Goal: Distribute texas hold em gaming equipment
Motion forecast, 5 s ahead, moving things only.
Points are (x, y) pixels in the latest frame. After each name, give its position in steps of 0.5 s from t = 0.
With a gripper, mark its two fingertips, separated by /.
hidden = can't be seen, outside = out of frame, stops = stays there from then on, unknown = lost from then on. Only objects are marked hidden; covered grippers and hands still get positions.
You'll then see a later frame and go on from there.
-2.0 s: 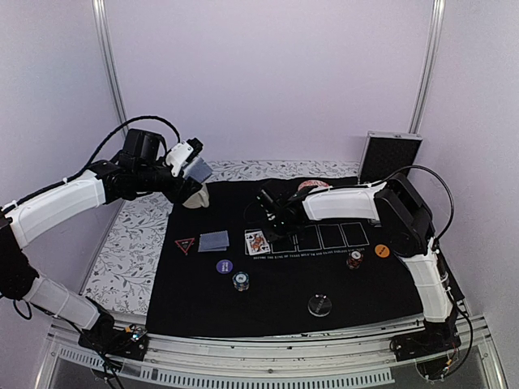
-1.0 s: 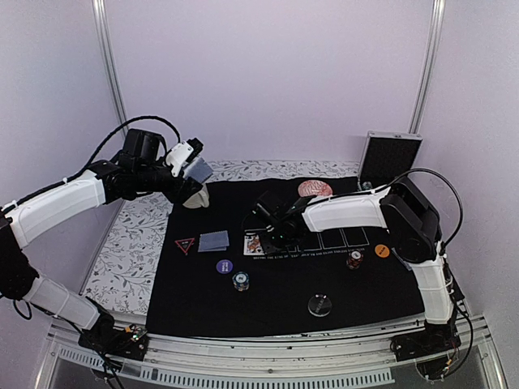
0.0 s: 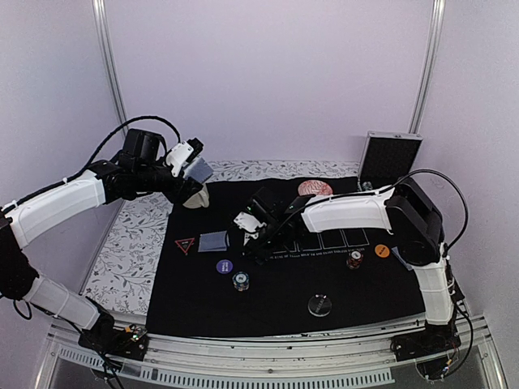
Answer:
blue-backed card deck: (198, 171) (198, 171) (198, 171) (198, 171) (197, 171) (197, 171) (198, 171) (206, 179) (221, 197) stops
left gripper: (193, 168)/(200, 186) (193, 168)/(200, 186) (193, 168)/(200, 186) (193, 168)/(200, 186) (192, 168)/(200, 186) (192, 168)/(200, 186) (193, 168)/(201, 186) (201, 175)/(208, 194) (214, 193)/(220, 212) stops
right gripper: (248, 254)/(255, 258) (248, 253)/(254, 257) (247, 252)/(254, 256) (238, 240)/(244, 243) (246, 239)/(250, 240) (247, 239)/(251, 239) (247, 220)/(252, 225) (241, 179)/(249, 193) (228, 177)/(238, 188) (224, 188)/(230, 196) (229, 194)/(233, 199)

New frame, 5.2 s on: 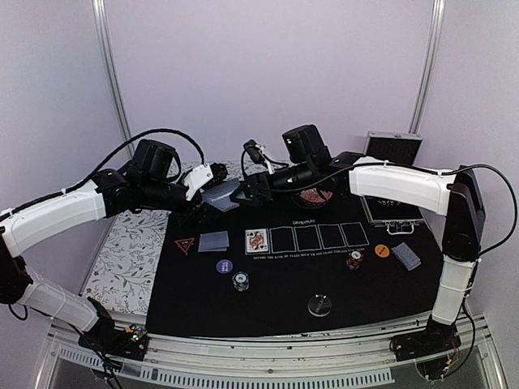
blue-backed card deck: (221, 198) (221, 198) (221, 198) (220, 191) (218, 185) stops
three of diamonds card: (222, 191) (225, 190) (242, 183) (292, 162) hidden (282, 237) stops
left gripper: (214, 194)/(220, 212) (214, 194)/(220, 212) (214, 194)/(220, 212) (213, 188)/(220, 206) (212, 182)/(218, 200) stops
right gripper: (230, 196)/(234, 200) (234, 195)/(236, 199) (250, 185)/(252, 188) (299, 162)/(301, 165) (291, 221)/(294, 224) (285, 244)/(287, 247) (283, 247)/(286, 250) (282, 247)/(284, 250) (281, 245)/(284, 250) (281, 244)/(286, 253) (280, 237)/(288, 250)

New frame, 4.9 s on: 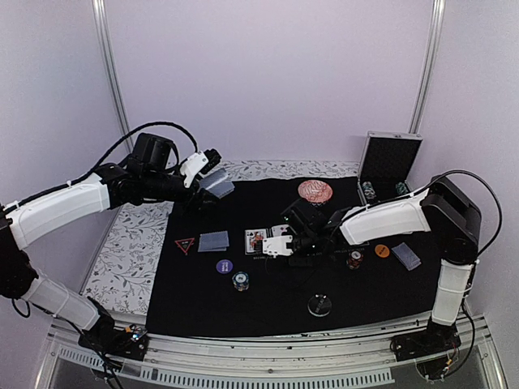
right gripper: (281, 247)/(288, 260) (280, 204)/(287, 216) (279, 230)/(283, 232) (279, 232)/(283, 234) (279, 235)/(283, 238) (281, 246)/(286, 250) (280, 255)/(286, 260) (281, 250)/(287, 255) (287, 242)/(292, 246) (293, 234)/(298, 237) (296, 229)/(301, 231)

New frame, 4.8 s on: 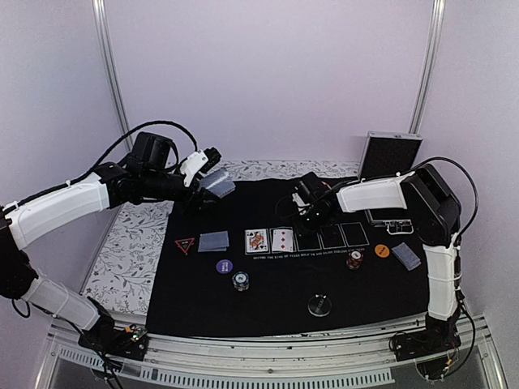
blue-backed card deck: (217, 183) (217, 183) (219, 188) (223, 196) (226, 202) (226, 203) (225, 203) (225, 202) (223, 200) stops
red face card: hidden hidden hidden (222, 193) (225, 198) (227, 198) (245, 203) (246, 252) stops
left gripper: (210, 180)/(217, 198) (210, 180)/(217, 198) (212, 184)/(219, 203) (217, 193)/(223, 212) (220, 198)/(225, 217) (220, 200)/(225, 219) (219, 199)/(224, 218) (219, 199)/(224, 218) (217, 196)/(223, 215) stops
right gripper: (297, 229)/(302, 232) (295, 228)/(300, 231) (288, 203)/(293, 209) (272, 177)/(283, 186) (236, 203)/(244, 209) (233, 202)/(238, 207) (245, 193)/(248, 198) (267, 194)/(271, 198) (262, 218)/(269, 225) (253, 238)/(261, 240) (249, 243)/(258, 245)

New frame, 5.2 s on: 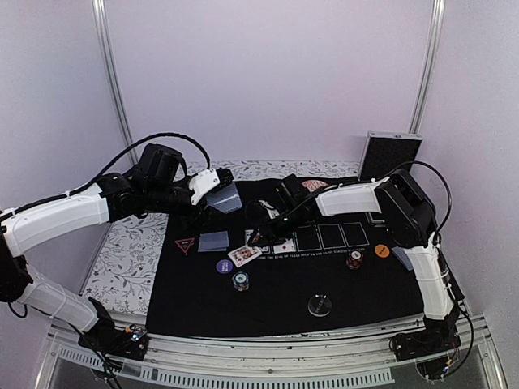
red face card: (245, 254) (243, 256) (240, 256) (236, 257) (243, 243) (293, 221) (318, 233) (313, 244) (315, 245) (312, 239) (308, 237)
right gripper: (248, 243)/(257, 246) (250, 247)/(257, 250) (248, 248)/(253, 251) (245, 249)/(248, 252) (250, 234)/(253, 236) (299, 212)/(302, 216) (318, 223)/(322, 227) (314, 234)/(318, 237) (313, 233)/(318, 235) (311, 226)/(316, 228) (307, 223)/(314, 225)

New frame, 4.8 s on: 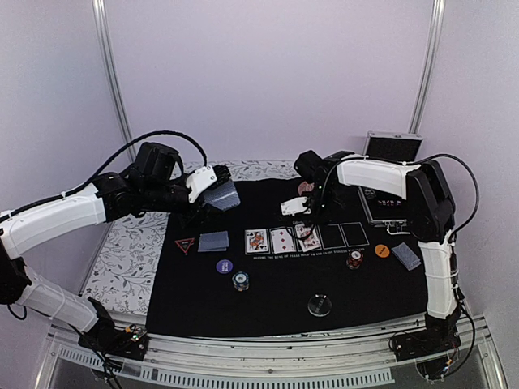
blue-backed card deck: (221, 196) (220, 195) (220, 195) (220, 195) (220, 196) (221, 197) (221, 196) (216, 186) (206, 194) (220, 208) (229, 210)
left gripper: (215, 193)/(221, 211) (214, 192)/(221, 211) (214, 192)/(221, 211) (214, 192)/(221, 211) (214, 192)/(221, 211) (215, 194)/(221, 212) (214, 193)/(221, 212) (211, 183)/(216, 201) (200, 190)/(207, 210) (214, 203)/(221, 225) (222, 205)/(228, 226)
right gripper: (307, 224)/(313, 225) (307, 223)/(316, 224) (306, 222)/(316, 224) (305, 221)/(316, 224) (305, 212)/(313, 217) (304, 155)/(295, 177) (293, 165)/(294, 184) (292, 227)/(302, 244) (258, 228)/(278, 240) (232, 187)/(245, 196) (232, 204)/(237, 209)

